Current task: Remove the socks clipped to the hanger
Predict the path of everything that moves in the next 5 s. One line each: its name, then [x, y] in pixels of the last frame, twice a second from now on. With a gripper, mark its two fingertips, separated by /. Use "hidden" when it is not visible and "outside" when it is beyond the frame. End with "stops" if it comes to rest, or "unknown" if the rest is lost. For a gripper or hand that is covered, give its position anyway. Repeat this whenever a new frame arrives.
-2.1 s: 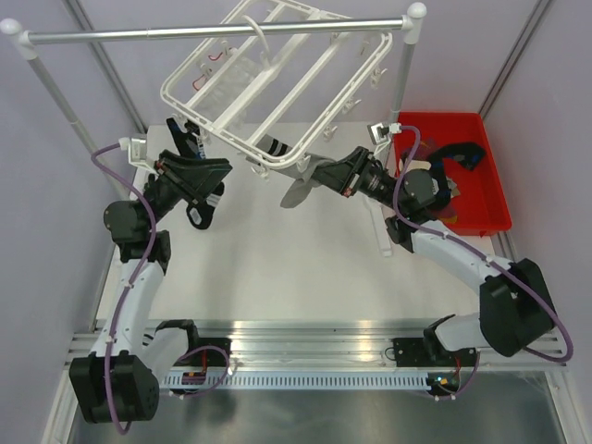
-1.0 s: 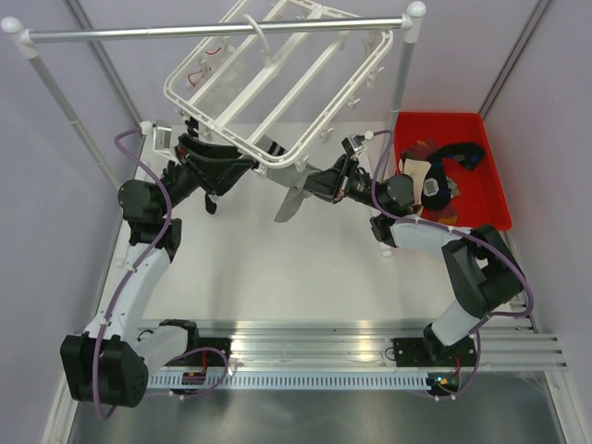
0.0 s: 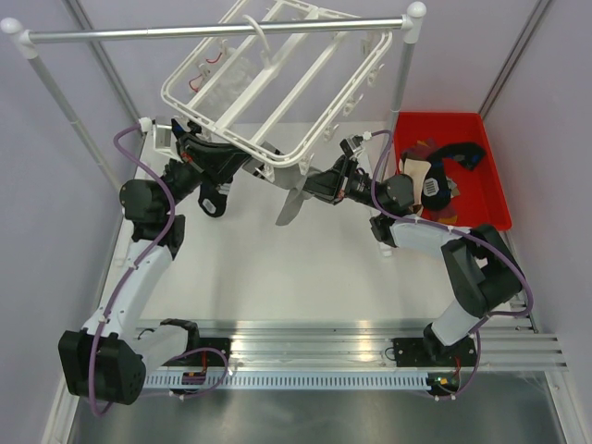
grey sock with black stripes: [290, 179] [308, 193] [359, 206] [425, 190] [434, 200] stops
robot's left gripper: [251, 147]/[251, 147] [248, 144]/[248, 144] [242, 141]/[242, 141] [241, 141]/[241, 141] [241, 142]/[241, 142] [243, 143]/[243, 143] [246, 143]/[246, 143] [255, 144]/[255, 144] [255, 144]/[257, 145] [245, 145]/[260, 158] [239, 161]/[257, 177]
robot's right gripper: [298, 185]/[298, 185] [308, 186]/[308, 186] [351, 190]/[351, 190] [422, 174]/[422, 174] [417, 166]/[443, 178] [284, 201]/[309, 189] [212, 186]/[237, 168] [191, 187]/[215, 170] [199, 177]/[199, 177] [198, 184]/[198, 184] [199, 187]/[199, 187]

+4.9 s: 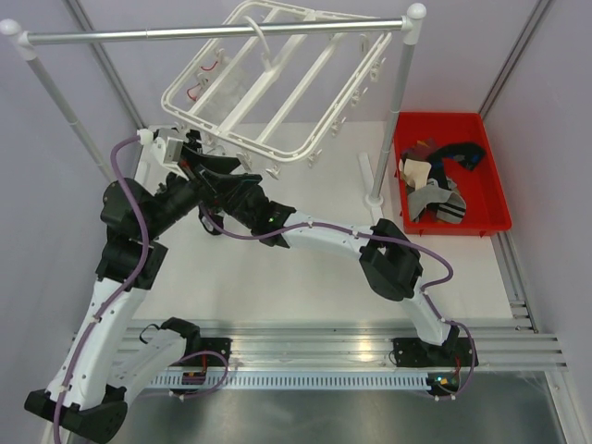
white clip hanger: [273, 78] [270, 80] [266, 80] [262, 80] stops
black and blue sock: [202, 181] [198, 175] [201, 177] [202, 189] [222, 190] [243, 193] [257, 197] [267, 199] [275, 202] [278, 207] [277, 209]
white sock with red trim: [213, 107] [208, 105] [204, 101] [196, 106] [184, 112] [178, 128] [184, 147] [194, 161] [200, 170] [194, 170] [194, 167]
second white sock with red trim: [228, 82] [225, 82] [222, 80] [211, 86] [197, 95] [180, 113] [174, 127] [178, 135] [180, 140] [176, 144] [173, 142]
robot's left gripper: [240, 159]/[258, 174] [224, 164]/[243, 182] [174, 129]/[200, 138] [153, 121]/[180, 119] [153, 112]/[182, 106] [158, 123]/[188, 122] [188, 165]/[217, 174] [206, 185]/[230, 199] [226, 189]/[246, 205] [230, 164]/[248, 180] [232, 153]/[247, 166]
robot's right gripper: [199, 187]/[199, 187] [197, 182]/[197, 182] [195, 183]/[195, 183] [197, 195]/[197, 195] [223, 195]/[223, 195] [248, 195]/[248, 195] [270, 189]/[270, 189] [278, 195]/[278, 195] [278, 204]/[278, 204] [279, 208]/[279, 208] [279, 210]/[279, 210]

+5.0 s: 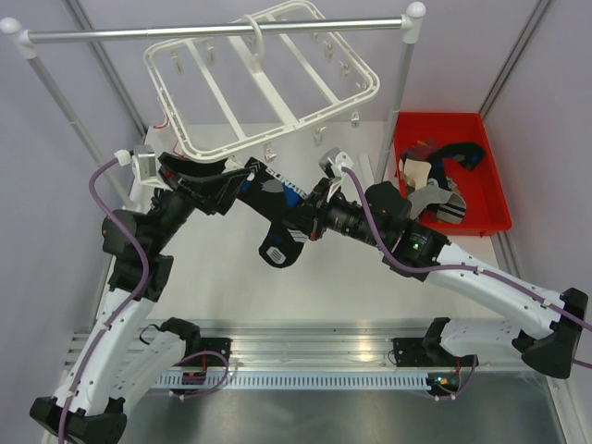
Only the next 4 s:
black and blue sock: [277, 209] [277, 210] [286, 210] [363, 189] [422, 160] [435, 156] [429, 166] [426, 170] [426, 170]
white sock with red trim: [193, 167] [196, 167] [198, 168] [198, 169] [200, 168] [202, 169] [203, 173] stops
second white sock with red trim: [173, 142] [174, 143] [178, 144] [179, 145] [179, 144] [180, 146] [182, 151] [185, 155] [184, 156]
robot's left gripper: [232, 154]/[247, 167] [238, 156]/[240, 158] [239, 157]/[239, 157] [239, 159]/[239, 159] [240, 161]/[240, 161] [241, 161]/[241, 161] [239, 163]/[248, 171] [234, 185]/[250, 200] [234, 215]/[252, 225]
robot's right gripper: [279, 210]/[279, 210] [279, 211]/[279, 211] [288, 211]/[288, 211] [361, 175]/[361, 175] [445, 123]/[445, 123] [439, 123]/[462, 137] [429, 129]/[456, 146] [405, 141]/[434, 154] [367, 200]/[395, 204]

